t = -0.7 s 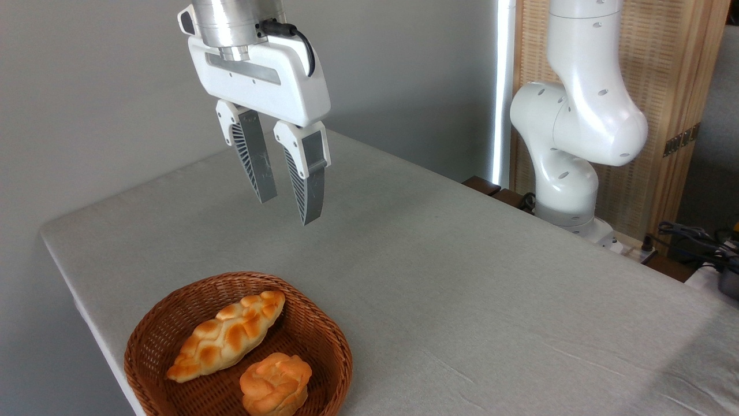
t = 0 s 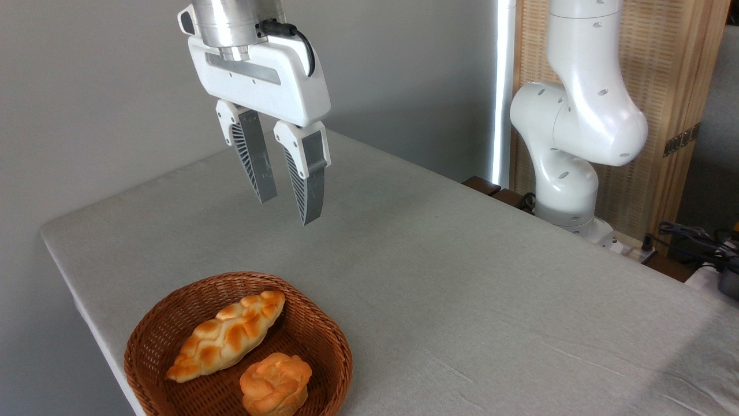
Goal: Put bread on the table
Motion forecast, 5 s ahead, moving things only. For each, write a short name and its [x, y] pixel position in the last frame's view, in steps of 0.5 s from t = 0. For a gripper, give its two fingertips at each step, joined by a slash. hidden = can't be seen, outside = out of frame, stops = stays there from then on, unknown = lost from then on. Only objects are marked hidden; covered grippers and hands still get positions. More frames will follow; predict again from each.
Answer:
round orange bread roll: [275, 385] [275, 385] [275, 385] [275, 385] [275, 385] [272, 385] [270, 386] [270, 382] [270, 373] [298, 336] [332, 292]
robot gripper: [269, 200]/[311, 221] [270, 201]/[312, 222] [269, 215]/[312, 236] [264, 276]/[307, 302] [259, 338]/[301, 367] [260, 363]/[301, 394] [261, 370]/[296, 397] [263, 365]/[290, 387] [264, 354]/[286, 371] [292, 320]/[310, 334] [328, 280]/[342, 292]

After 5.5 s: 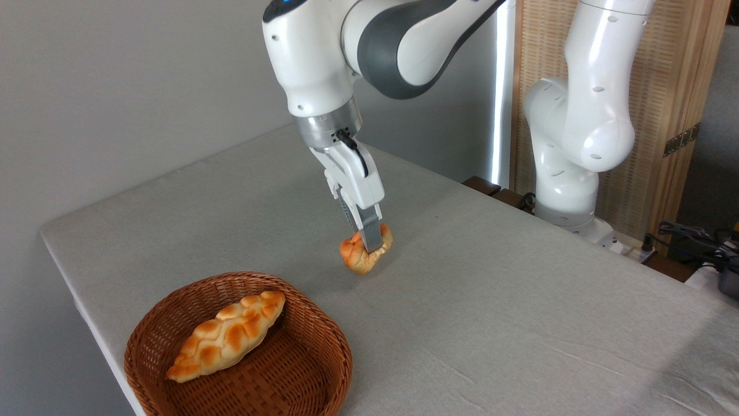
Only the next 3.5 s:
round orange bread roll: [366, 248] [376, 257] [386, 265] stops
robot gripper: [363, 239]/[373, 250] [341, 226]/[358, 244] [318, 213]/[344, 238] [287, 199]/[320, 225] [269, 189]/[306, 214] [269, 188]/[307, 214] [276, 192]/[314, 216] [282, 194]/[320, 218]

